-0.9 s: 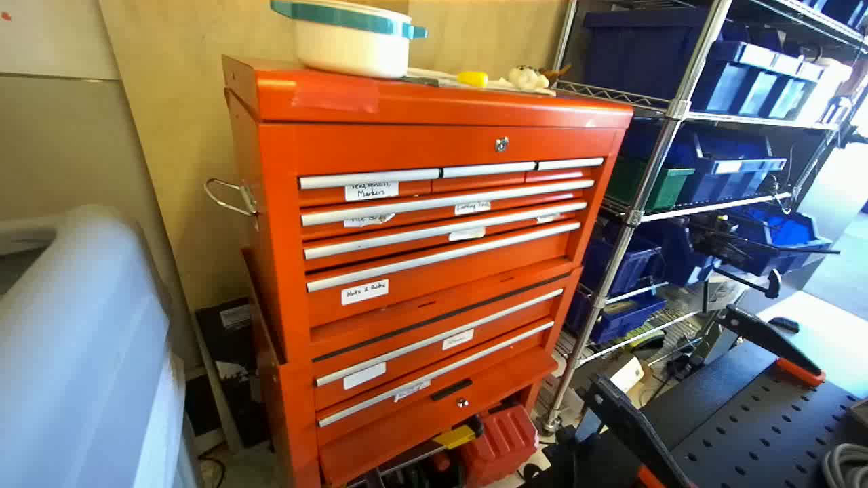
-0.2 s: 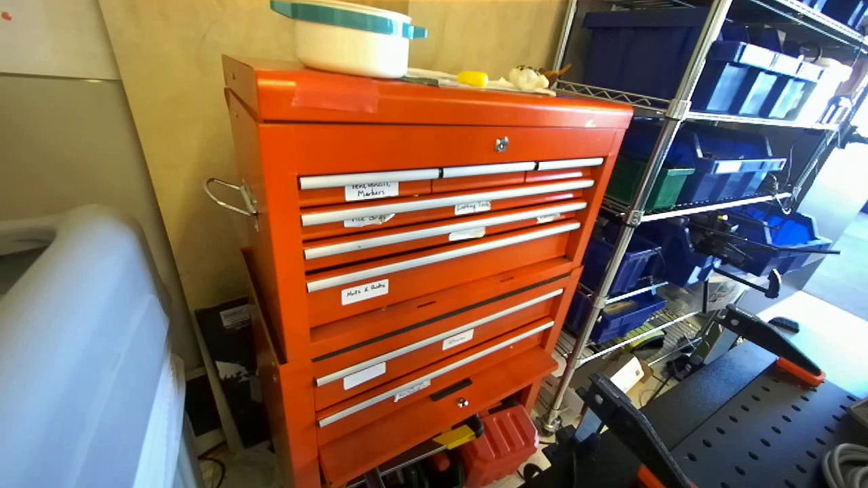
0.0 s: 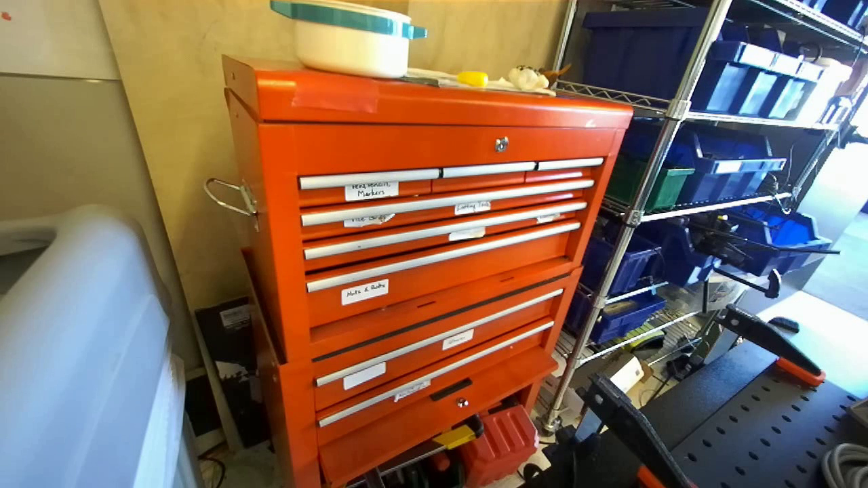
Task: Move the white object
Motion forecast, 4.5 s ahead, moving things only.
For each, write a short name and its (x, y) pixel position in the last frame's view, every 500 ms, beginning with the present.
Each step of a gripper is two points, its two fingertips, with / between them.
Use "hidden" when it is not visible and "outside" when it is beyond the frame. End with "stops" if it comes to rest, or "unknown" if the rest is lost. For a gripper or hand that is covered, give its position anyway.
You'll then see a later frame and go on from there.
small white plush toy: (528, 79) (528, 79) (527, 79) (525, 79) (526, 79) (535, 80) (537, 77) (496, 57) (469, 58) (441, 58)
gripper: outside outside (615, 25)/(549, 18) (590, 68)/(530, 61) (571, 81)/(514, 74) (559, 102)/(519, 100) (541, 101)/(534, 101) (491, 83)/(491, 83) (457, 94)/(457, 94) (449, 92)/(433, 83)

